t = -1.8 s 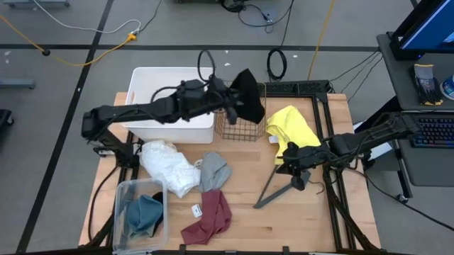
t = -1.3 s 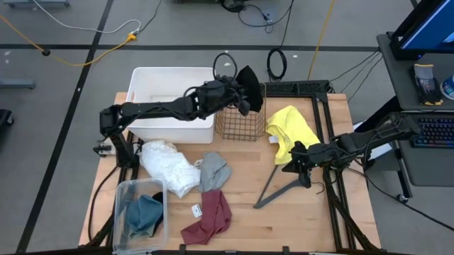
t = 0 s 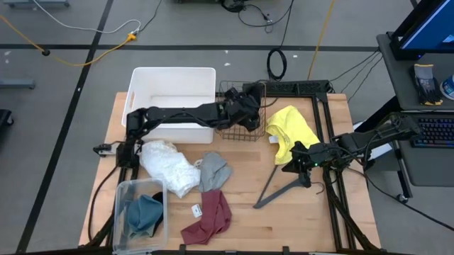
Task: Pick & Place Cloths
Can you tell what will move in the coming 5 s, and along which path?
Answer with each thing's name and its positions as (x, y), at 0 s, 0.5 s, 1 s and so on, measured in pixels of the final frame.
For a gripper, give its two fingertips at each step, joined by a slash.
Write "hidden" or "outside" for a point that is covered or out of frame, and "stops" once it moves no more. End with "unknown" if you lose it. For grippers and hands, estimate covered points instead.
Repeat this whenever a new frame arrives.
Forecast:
black cloth: (250, 107) (246, 117) (243, 121) stops
robot's left gripper: (251, 103)/(251, 103) (247, 107)/(247, 107) (248, 111)/(249, 112) (246, 114)/(248, 118) (250, 107)/(255, 117) (245, 136)/(246, 148) (224, 174)/(223, 185) (209, 194)/(213, 204) (203, 208)/(211, 214) (197, 206)/(206, 211) (200, 209)/(208, 213)

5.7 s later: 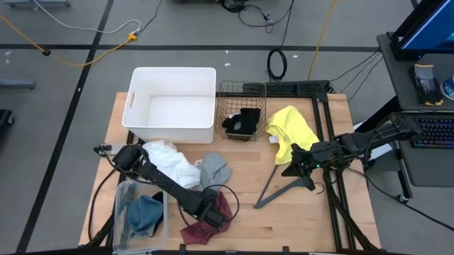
maroon cloth: (209, 220) (221, 219) (223, 217) (241, 197) (254, 174) (255, 147) (258, 140) (259, 138) (250, 143) (252, 147) (252, 148)
robot's left gripper: (205, 212)/(211, 215) (223, 217)/(223, 217) (228, 217)/(228, 217) (235, 198)/(235, 198) (249, 173)/(249, 173) (252, 146)/(252, 146) (254, 137)/(254, 137) (256, 134)/(256, 134) (258, 139)/(258, 139) (258, 146)/(258, 146) (259, 145)/(260, 149)
robot's right gripper: (282, 175)/(282, 175) (282, 175)/(282, 175) (281, 175)/(281, 175) (279, 174)/(279, 174) (289, 176)/(289, 176) (280, 153)/(280, 152) (277, 148)/(279, 136) (265, 145)/(269, 128) (251, 152)/(254, 135) (251, 145)/(251, 143) (251, 144)/(251, 144)

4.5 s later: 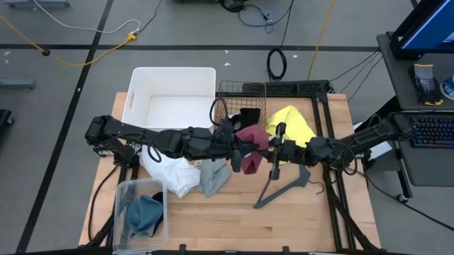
maroon cloth: (252, 147) (252, 148) (257, 149) (258, 126) (260, 103) (256, 93) (246, 102) (244, 111) (244, 117) stops
robot's left gripper: (258, 146)/(258, 146) (259, 145)/(260, 149) (234, 128)/(240, 137) (213, 134)/(220, 139) (211, 144)/(215, 147) (210, 143)/(211, 144) (208, 141)/(209, 142) stops
robot's right gripper: (251, 145)/(251, 143) (251, 144)/(251, 144) (258, 145)/(258, 144) (274, 132)/(275, 132) (269, 101)/(270, 100) (251, 84)/(251, 84) (239, 93)/(239, 92) (236, 102)/(236, 102) (234, 113)/(234, 112) (237, 117)/(237, 115) (235, 114)/(239, 106)

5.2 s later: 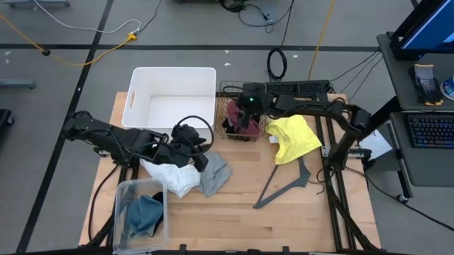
gray cloth: (214, 173) (214, 173) (214, 173) (214, 173) (214, 173) (216, 174) (221, 176) (228, 172) (233, 150) stops
robot's left gripper: (206, 139)/(210, 144) (211, 152)/(215, 159) (215, 166)/(218, 173) (212, 171)/(218, 181) (207, 174)/(215, 186) (211, 180)/(214, 186) (218, 185)/(219, 186) (225, 175)/(225, 175) (231, 152)/(231, 152) (233, 150)/(233, 150) (235, 154)/(235, 154)
robot's right gripper: (234, 113)/(238, 103) (240, 110)/(243, 98) (256, 114)/(259, 99) (262, 121)/(264, 106) (263, 126)/(264, 110) (263, 126)/(264, 110) (264, 131)/(264, 116) (264, 132)/(265, 117) (260, 138)/(259, 122) (244, 147)/(243, 128) (236, 158)/(232, 139)

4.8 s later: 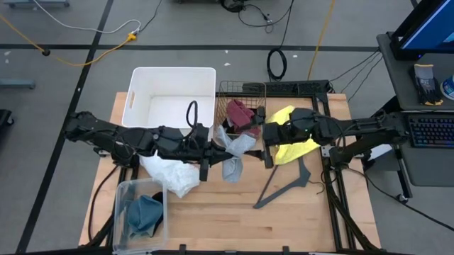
gray cloth: (234, 152) (235, 153) (236, 154) (238, 151) (242, 133) (247, 111) (253, 89) (247, 100) (241, 112) (238, 118) (238, 118)
robot's left gripper: (234, 153)/(234, 154) (235, 155)/(235, 155) (236, 149)/(236, 151) (225, 139)/(226, 149) (202, 128)/(205, 140) (195, 136)/(197, 147) (191, 138)/(192, 148) stops
robot's right gripper: (237, 150)/(235, 130) (232, 157)/(229, 145) (231, 151)/(231, 150) (235, 148)/(235, 147) (247, 130)/(247, 130) (254, 103)/(254, 102) (255, 86)/(255, 86) (245, 93)/(245, 92) (238, 109)/(238, 109) (239, 112)/(240, 110) (240, 115)/(243, 107)

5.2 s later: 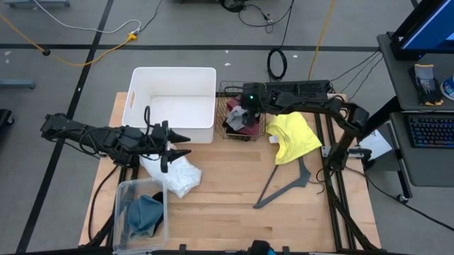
yellow cloth: (292, 135) (292, 135) (292, 135) (292, 135) (292, 135) (293, 135) (294, 136) (294, 137) (293, 136) (290, 131) (287, 108)
robot's right gripper: (241, 112)/(246, 102) (241, 95)/(248, 83) (249, 110)/(254, 100) (277, 135)/(282, 125) (289, 138)/(297, 126) (293, 146)/(301, 135) (299, 153)/(308, 144) (298, 153)/(304, 149) (299, 149)/(300, 148) (298, 139)/(299, 139) (296, 111)/(297, 110)

